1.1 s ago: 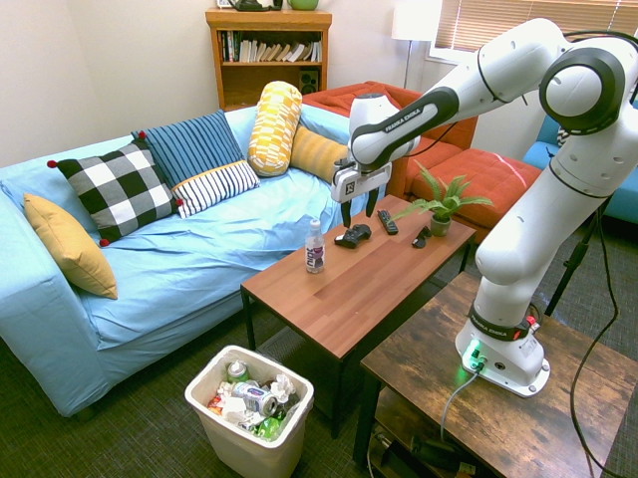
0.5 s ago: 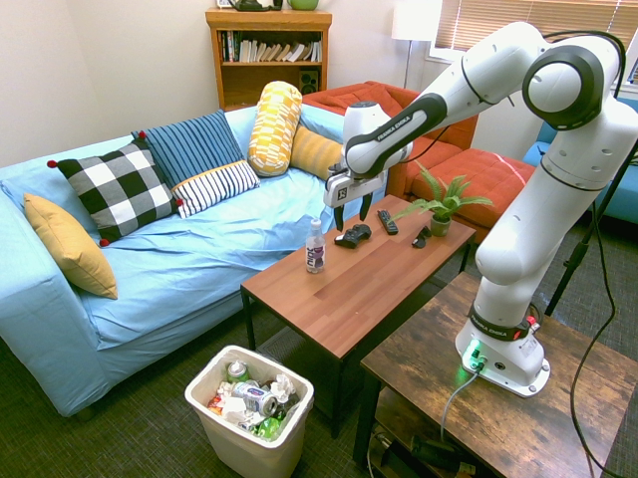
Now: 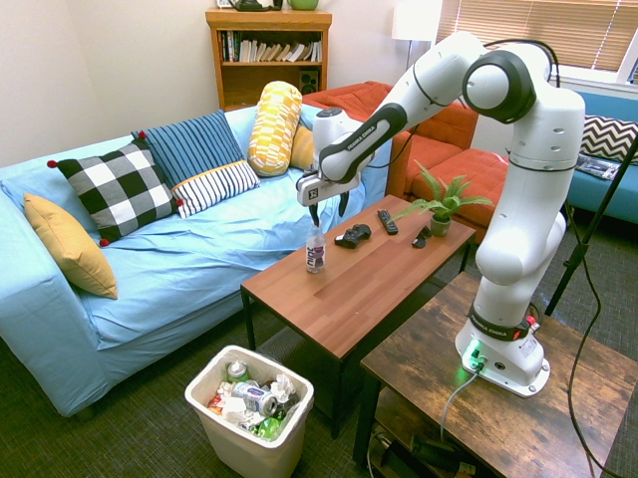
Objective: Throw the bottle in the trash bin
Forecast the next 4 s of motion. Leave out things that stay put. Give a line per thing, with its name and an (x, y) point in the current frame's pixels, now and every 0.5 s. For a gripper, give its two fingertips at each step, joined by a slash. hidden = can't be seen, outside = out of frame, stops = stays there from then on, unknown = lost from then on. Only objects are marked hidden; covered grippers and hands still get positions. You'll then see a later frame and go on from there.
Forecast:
clear plastic water bottle: (315, 248) (315, 248) (315, 248) (312, 245) (308, 241) (285, 268) (252, 321) (231, 360) (225, 369)
robot gripper: (317, 226)/(341, 216) (310, 231)/(333, 222) (303, 236)/(326, 227) (302, 232)/(320, 225) (301, 228)/(314, 222) (278, 253)/(289, 246) (242, 306)/(252, 297) (214, 350)/(230, 336) (202, 364)/(225, 345)

